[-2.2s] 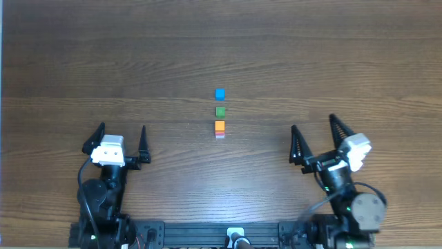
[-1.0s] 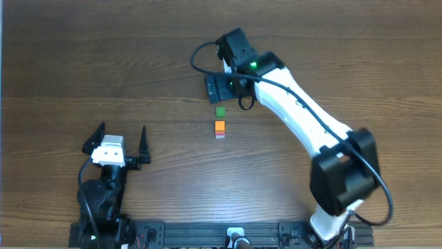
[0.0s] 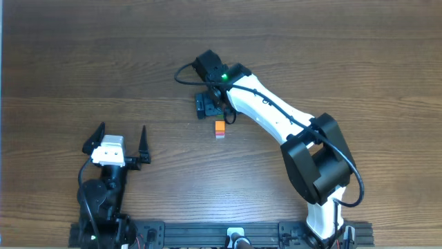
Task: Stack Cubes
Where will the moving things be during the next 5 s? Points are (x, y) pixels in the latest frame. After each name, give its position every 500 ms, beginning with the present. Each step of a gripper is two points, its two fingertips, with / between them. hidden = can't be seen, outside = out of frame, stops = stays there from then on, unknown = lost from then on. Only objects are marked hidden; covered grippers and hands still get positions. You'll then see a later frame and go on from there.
robot's right gripper: (205, 111)/(235, 107) (207, 113)/(235, 110) (212, 111)/(231, 110) (215, 111)/(228, 110) (218, 112)/(226, 111) (220, 111)/(224, 111) (221, 109)/(225, 109) (219, 93)/(223, 93) (215, 110)/(220, 110) (219, 120)/(223, 120) (217, 122)/(222, 121)

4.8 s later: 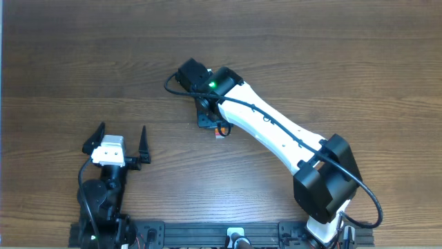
robot's right gripper: (217, 120)/(222, 119) (217, 123)/(222, 123) (216, 123)/(221, 123) (216, 122)/(220, 122) (216, 123)/(221, 122) (216, 122)/(221, 122) (214, 122)/(223, 122) (210, 123)/(229, 122) (197, 88)/(226, 85) (205, 89)/(229, 86) (208, 93)/(231, 91)

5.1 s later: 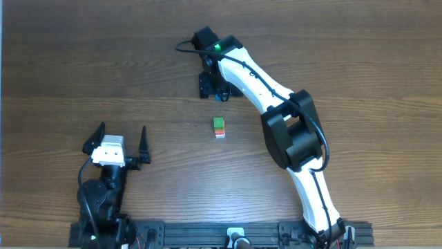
robot's right gripper: (209, 95)/(231, 93) (210, 96)/(230, 95) (211, 96)/(228, 95) (218, 96)/(222, 96) (220, 93)/(224, 93) (220, 87)/(225, 87) (215, 109)/(220, 108) (216, 119)/(221, 119) stops

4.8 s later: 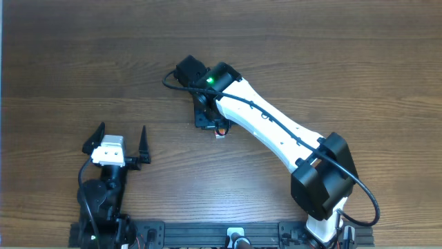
robot's right gripper: (214, 122)/(219, 122) (215, 122)/(220, 122) (215, 122)/(220, 122) (216, 122)/(221, 122) (210, 123)/(227, 122) (208, 102)/(241, 101) (306, 38)/(343, 44) (342, 56)/(385, 65) (347, 105)/(391, 115) (328, 117)/(369, 123) (325, 116)/(364, 123)

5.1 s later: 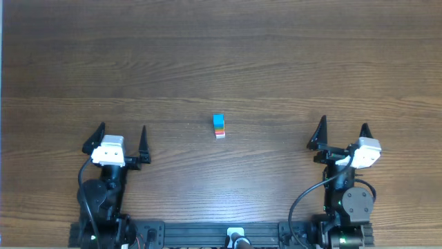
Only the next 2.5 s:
robot's right gripper: (325, 117)/(363, 124) (328, 118)/(365, 127) (317, 122)/(352, 129) stops

